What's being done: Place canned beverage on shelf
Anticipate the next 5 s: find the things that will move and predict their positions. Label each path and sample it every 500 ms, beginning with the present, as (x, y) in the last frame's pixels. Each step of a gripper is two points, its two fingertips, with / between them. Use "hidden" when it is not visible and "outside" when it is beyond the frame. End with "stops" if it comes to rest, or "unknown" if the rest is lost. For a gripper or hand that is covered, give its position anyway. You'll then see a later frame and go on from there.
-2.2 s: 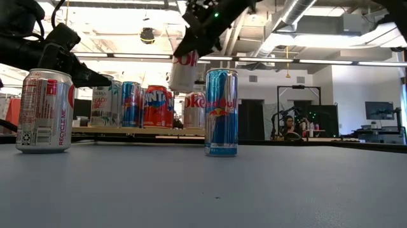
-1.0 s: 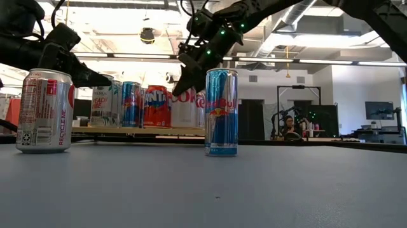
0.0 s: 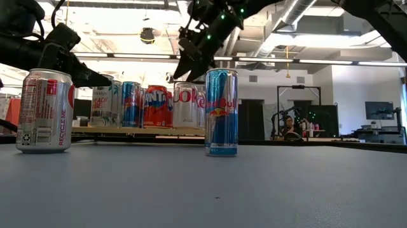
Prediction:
silver Diet Coke can: (185, 105) (185, 105) (185, 105) (185, 105) (187, 106) (190, 107) (192, 107) stops
robot's right gripper: (175, 79)/(186, 83) (165, 58)/(175, 64) (165, 65)/(170, 66) (172, 84)/(172, 84) (175, 89)/(175, 89) (183, 94)/(183, 94) (188, 97)/(188, 97) (174, 86)/(174, 86) (149, 71)/(149, 71) (144, 81)/(144, 81) (149, 82)/(149, 82)

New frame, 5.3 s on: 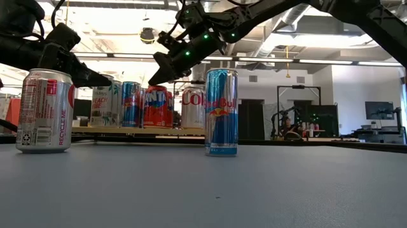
robot's right gripper: (149, 83)/(149, 83) (150, 75)/(150, 75) (160, 42)/(160, 42) outside outside outside outside outside outside outside outside

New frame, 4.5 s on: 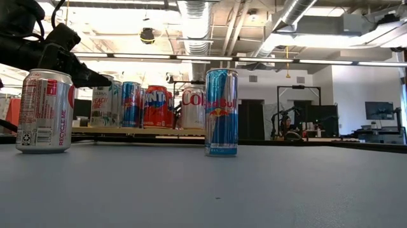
robot's left gripper: (109, 82)/(106, 81) (109, 82)/(106, 81) (109, 82)/(106, 81) (109, 82)/(106, 81) (109, 82)/(106, 81) (109, 82)/(106, 81) (109, 82)/(106, 81) (109, 82)/(106, 80) (107, 75)/(105, 61) (102, 50)/(95, 34) (111, 35)/(104, 21)
robot's right gripper: outside outside outside (364, 3)/(364, 3) (392, 26)/(392, 26) (372, 22)/(373, 29) outside outside outside outside/(301, 2) outside/(308, 1)

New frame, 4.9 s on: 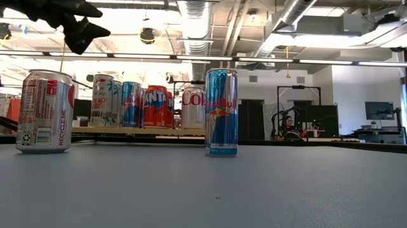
robot's left gripper: (109, 32)/(102, 17) (112, 36)/(105, 23) (112, 36)/(105, 23) (111, 35)/(103, 22) (107, 31)/(96, 17) (105, 33)/(92, 18) (105, 34)/(93, 20) (110, 31)/(100, 16) outside outside outside
robot's right gripper: outside/(304, 0) outside/(371, 15) (395, 22)/outside outside outside outside outside (391, 43)/(384, 53) (391, 44)/(372, 56) (392, 44)/(370, 56) (381, 37)/(356, 50)

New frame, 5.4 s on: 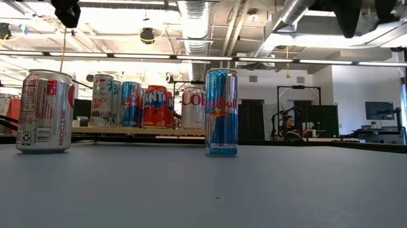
slim white Celsius can: hidden hidden hidden hidden hidden hidden hidden (399, 110) (404, 128) (406, 140) (406, 140)
robot's right gripper: (384, 21)/(352, 38) outside/(397, 50) outside outside outside outside outside (395, 38)/(377, 54) (340, 37)/(327, 50) outside outside

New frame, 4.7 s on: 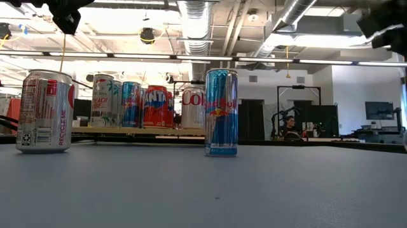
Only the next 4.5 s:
slim white Celsius can: (406, 140) (406, 140) (406, 140) (306, 101) (206, 62) (107, 23) (90, 15) (77, 6) (72, 3) (72, 3)
robot's left gripper: outside outside (93, 2)/outside (92, 7)/outside (89, 16)/outside (90, 22)/(82, 0) (103, 12)/outside (112, 6)/outside (132, 8)/outside (134, 4)/outside
robot's right gripper: outside outside outside (372, 102)/(346, 102) (239, 61)/(219, 54) (138, 36)/(121, 11) (122, 24)/outside (111, 14)/outside (107, 9)/outside (107, 9)/outside

